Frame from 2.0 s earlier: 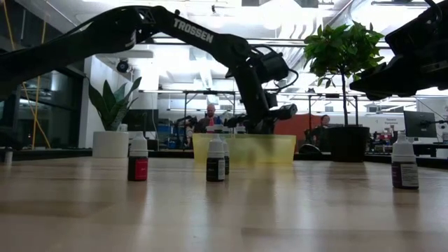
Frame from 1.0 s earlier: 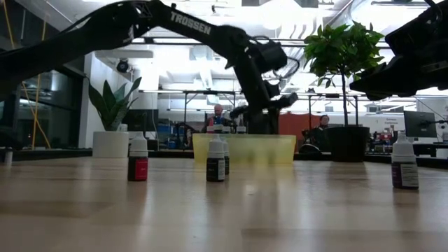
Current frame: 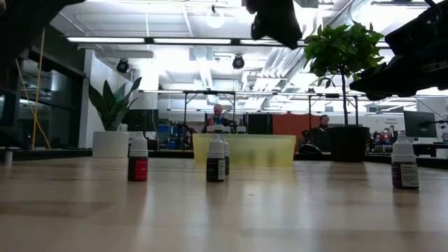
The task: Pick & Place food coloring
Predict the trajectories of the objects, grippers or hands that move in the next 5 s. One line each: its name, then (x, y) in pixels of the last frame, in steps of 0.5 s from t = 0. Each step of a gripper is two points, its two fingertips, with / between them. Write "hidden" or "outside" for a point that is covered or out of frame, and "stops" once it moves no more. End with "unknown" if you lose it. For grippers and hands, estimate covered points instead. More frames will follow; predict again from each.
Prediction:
purple food coloring bottle: (405, 161) (405, 161) (405, 161) (405, 161) (405, 161) (405, 161) (406, 161) (408, 152) (365, 113) (271, 78) (259, 98)
robot's left gripper: (295, 48)/(299, 39) (344, 56)/(346, 45) (390, 91)/(402, 80) (396, 120)/(417, 116) (396, 138)/(419, 141) (395, 164)/(423, 171) (400, 167)/(416, 169) (410, 166)/(418, 165) (365, 97)/(372, 91) (271, 82)/(275, 79) (248, 105)/(252, 105)

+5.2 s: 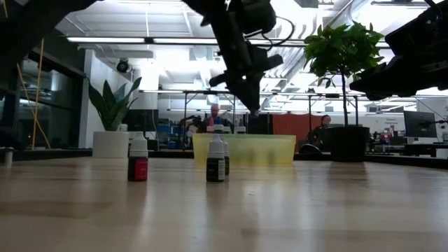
purple food coloring bottle: (254, 106) (258, 126) (261, 142) (262, 148) stops
robot's left gripper: (253, 109)/(256, 109) (257, 124)/(261, 124) (264, 139)/(268, 138) (260, 141)/(263, 140) (258, 141)/(265, 140) (258, 138)/(265, 137) (264, 99)/(270, 97) (264, 69)/(271, 59) (215, 58)/(213, 41) (158, 93)/(127, 76) (160, 117)/(121, 111)

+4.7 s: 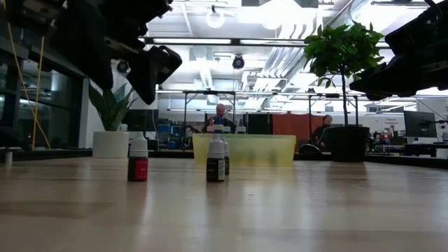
red food coloring bottle: (138, 157) (138, 157) (138, 157) (138, 157) (138, 157) (138, 157) (139, 157) (159, 145) (193, 121) (228, 97) (251, 116)
robot's left gripper: (149, 101)/(110, 89) (157, 133)/(118, 129) (157, 143)/(119, 142) (158, 149)/(123, 149) (163, 151)/(129, 150) (162, 155)/(131, 156) (145, 158)/(133, 157) (164, 138)/(158, 136) (207, 86)/(207, 84) (229, 97)/(232, 96) (259, 110)/(262, 110)

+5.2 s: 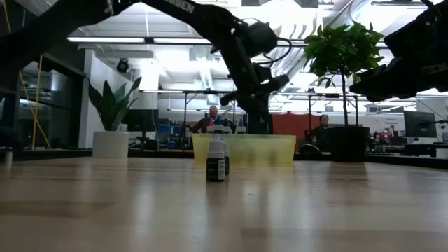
red food coloring bottle: (261, 125) (262, 131) (263, 137) (265, 143) (265, 143) (267, 148) stops
robot's left gripper: (264, 123)/(267, 122) (261, 140)/(264, 140) (260, 144)/(266, 144) (262, 144)/(268, 144) (263, 144)/(269, 144) (259, 144)/(269, 145) (259, 127)/(269, 126) (269, 98)/(274, 93) (217, 110)/(209, 105) (216, 133)/(205, 131) (223, 136)/(212, 136)

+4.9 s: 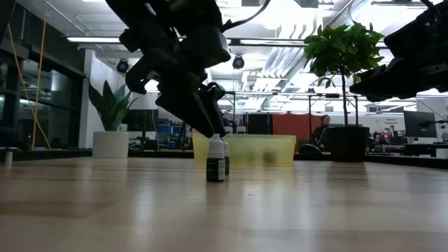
dark green food coloring bottle: (223, 156) (223, 156) (223, 156) (223, 156) (228, 154) (229, 139) (231, 124) (235, 115) (245, 130) (239, 137) (233, 142)
robot's left gripper: (222, 137)/(211, 136) (229, 142)/(219, 142) (228, 152)/(218, 153) (227, 153)/(219, 155) (227, 151)/(226, 151) (237, 142)/(238, 141) (234, 104)/(236, 103) (234, 115)/(236, 115) (248, 131)/(250, 130) (243, 136)/(245, 136) (235, 139)/(237, 139)

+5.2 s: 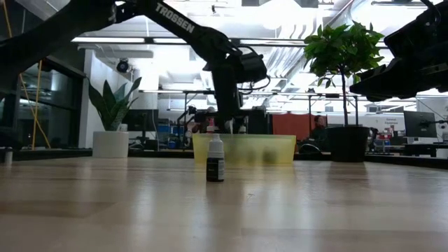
robot's left gripper: (233, 143)/(235, 143) (234, 144)/(236, 144) (228, 150)/(237, 150) (238, 138)/(249, 138) (256, 112)/(265, 111) (241, 71)/(245, 65) (226, 41)/(221, 28) (219, 86)/(207, 76) (210, 128)/(202, 122) (217, 143)/(210, 140) (215, 152)/(208, 150)

